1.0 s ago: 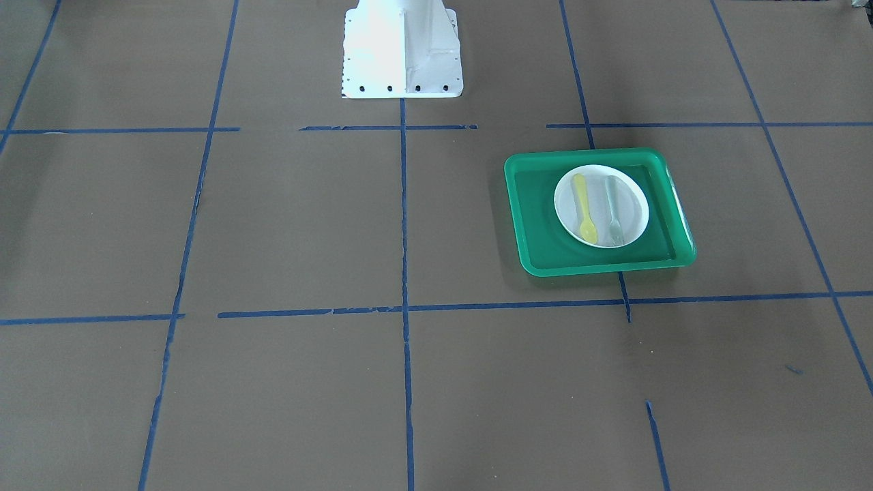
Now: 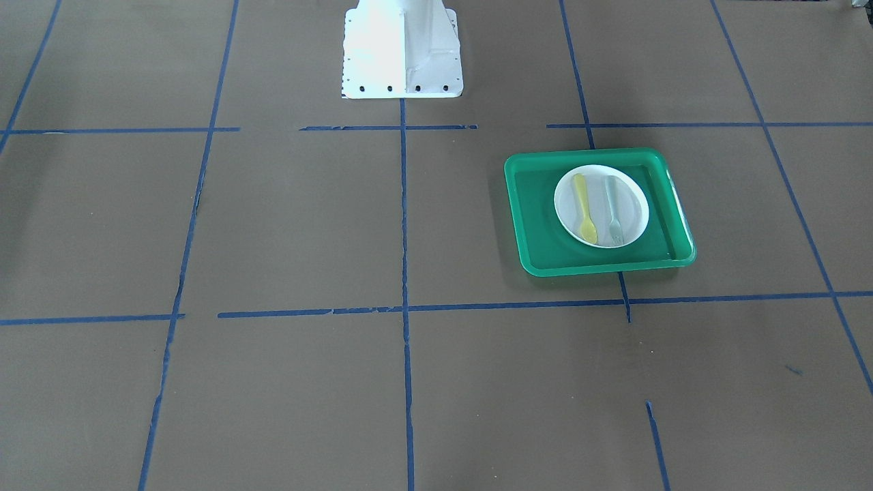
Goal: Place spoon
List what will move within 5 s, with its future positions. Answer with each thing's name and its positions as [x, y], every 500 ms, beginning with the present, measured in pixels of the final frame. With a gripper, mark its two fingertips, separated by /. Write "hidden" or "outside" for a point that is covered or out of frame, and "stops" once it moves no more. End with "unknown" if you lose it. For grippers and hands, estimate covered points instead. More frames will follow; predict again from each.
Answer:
yellow plastic spoon: [585, 211] [585, 211] [585, 211] [585, 211] [585, 211] [585, 211] [586, 211] [587, 209] [587, 202] [556, 204] [542, 209]
robot's left gripper: outside [867, 172]/[809, 160] [721, 195]/[671, 187] [631, 223]/[588, 218] [602, 222]/[578, 221] [598, 219]/[575, 217] [596, 219]/[576, 217] [588, 216]/[581, 216] [589, 209]/[582, 208] [556, 207]/[548, 207] [540, 210]/[533, 211]

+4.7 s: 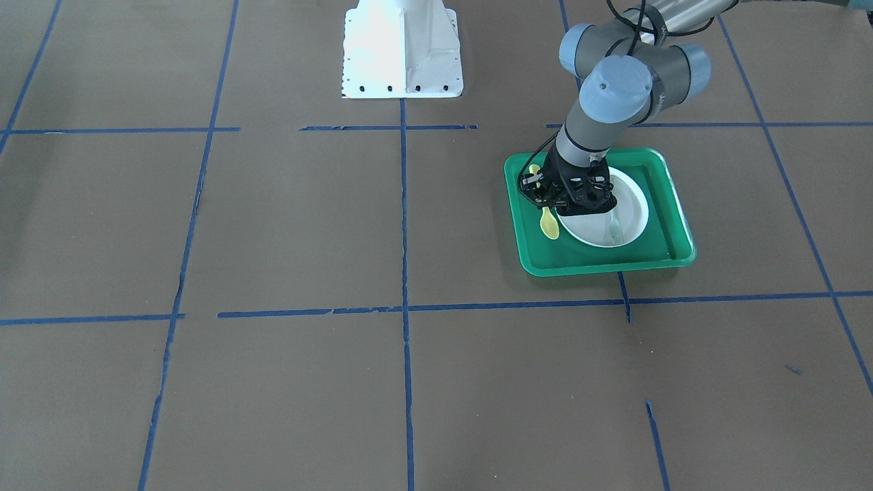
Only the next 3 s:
robot's left gripper: [546, 209]/[539, 209] [541, 211]/[533, 212] [567, 206]/[524, 209] [723, 218]/[667, 217] outside outside outside

